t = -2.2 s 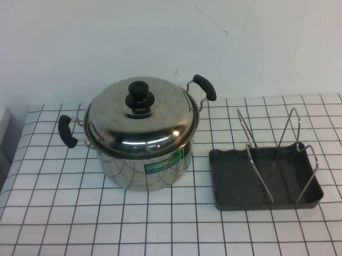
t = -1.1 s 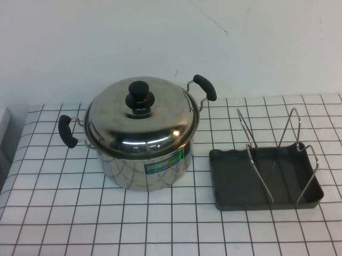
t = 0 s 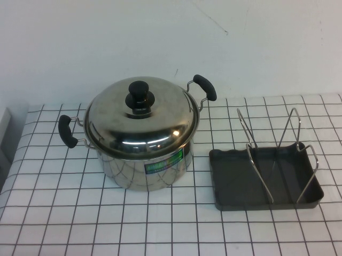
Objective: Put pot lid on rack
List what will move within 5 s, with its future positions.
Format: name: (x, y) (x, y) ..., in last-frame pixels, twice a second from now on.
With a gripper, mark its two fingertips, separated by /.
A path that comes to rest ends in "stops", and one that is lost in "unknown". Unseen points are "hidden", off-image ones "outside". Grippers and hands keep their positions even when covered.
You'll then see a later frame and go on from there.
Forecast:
left gripper: outside outside outside outside outside outside outside outside outside (138, 119)/(134, 73) (156, 110)/(159, 88)

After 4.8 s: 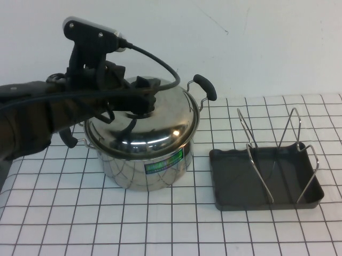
steel pot lid with black knob: (141, 115) (142, 116) (147, 118) (202, 105) (257, 91) (296, 118) (323, 134) (334, 133) (328, 139) (304, 123) (279, 107)
left gripper: (152, 108)/(159, 83) (161, 115)/(160, 97) (161, 114)/(156, 98) (208, 83)/(202, 65) (255, 53)/(247, 32) (305, 73)/(296, 48) (335, 97)/(324, 68) (333, 95)/(309, 63) (295, 106)/(255, 75) (199, 161)/(174, 140) (103, 215)/(92, 205)

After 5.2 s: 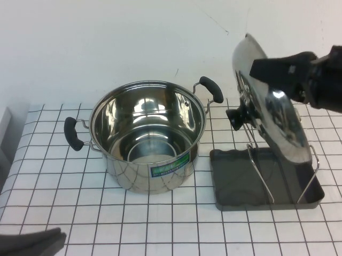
steel pot lid with black knob: (270, 101) (271, 127) (273, 137) (278, 138) stops
left gripper: (65, 237)/(60, 231) (75, 245)/(69, 239) (79, 249)/(73, 243) (79, 252)/(73, 247) (79, 253)/(72, 248) (78, 252)/(72, 247) (77, 249)/(71, 243) (61, 234)/(55, 228) (38, 215)/(31, 209) outside outside
right gripper: (251, 69)/(260, 76) (240, 84)/(254, 90) (237, 99)/(253, 103) (253, 106)/(269, 107) outside outside outside outside outside outside outside

